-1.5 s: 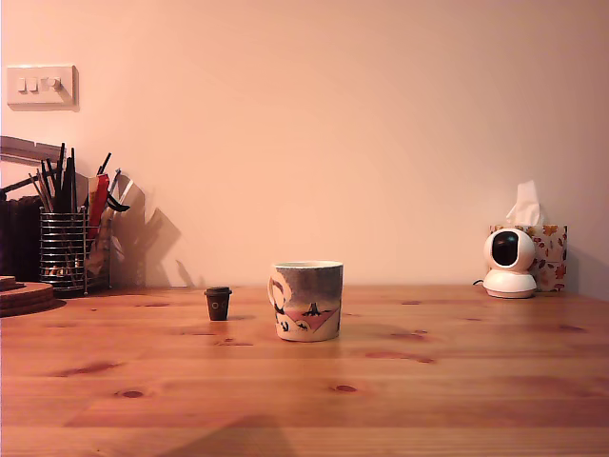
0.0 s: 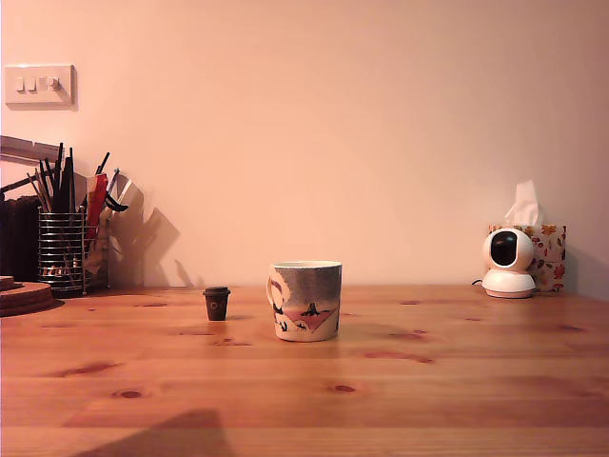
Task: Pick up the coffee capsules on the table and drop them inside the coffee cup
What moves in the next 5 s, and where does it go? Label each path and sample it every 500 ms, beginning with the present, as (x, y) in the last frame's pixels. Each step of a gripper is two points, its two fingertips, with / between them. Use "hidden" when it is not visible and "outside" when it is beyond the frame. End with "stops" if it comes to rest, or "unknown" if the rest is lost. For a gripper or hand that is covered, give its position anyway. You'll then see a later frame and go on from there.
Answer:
gripper: outside outside (20, 224)/(56, 219) (40, 267)/(74, 264) (56, 295)/(90, 294) (120, 292)/(155, 291) (156, 288)/(188, 287) (180, 297)/(212, 297) (198, 293)/(231, 293) (206, 298)/(237, 299) (207, 298)/(236, 300)

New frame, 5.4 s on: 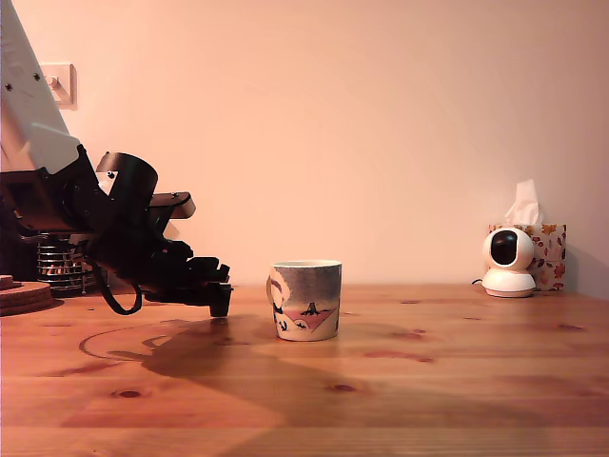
black coffee capsule: (220, 300) (217, 297) (214, 294) (210, 278) (197, 248) (196, 226) (240, 222) (276, 212) (298, 191) (306, 202) (306, 226)
gripper: (214, 301)/(228, 302) (213, 301)/(227, 302) (212, 304)/(225, 305) (204, 283)/(217, 283) (189, 251)/(203, 250) (188, 228)/(202, 226) (231, 225)/(245, 222) (268, 217)/(282, 212) (295, 193)/(309, 189) (299, 182)/(313, 179) (301, 228)/(315, 226)

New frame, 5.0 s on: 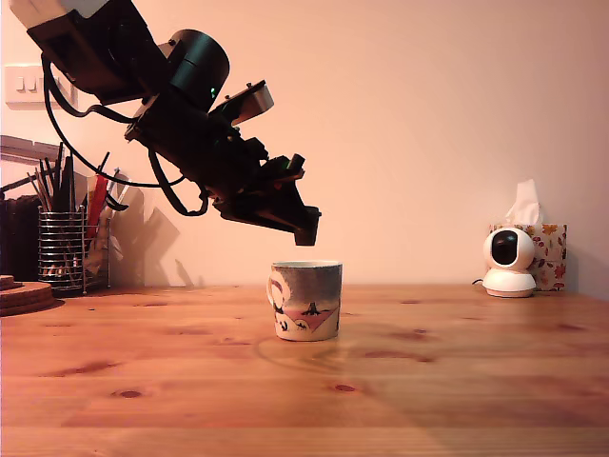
black coffee capsule: (306, 226) (306, 237) (304, 242) hidden hidden hidden hidden hidden hidden hidden hidden
gripper: (301, 228)/(315, 226) (300, 239)/(314, 238) (298, 245)/(312, 244) (286, 252)/(317, 251) (287, 253)/(318, 251) (296, 241)/(303, 241) (258, 206)/(259, 206) (197, 181)/(197, 181) (89, 187)/(89, 187) (31, 168)/(32, 168) outside

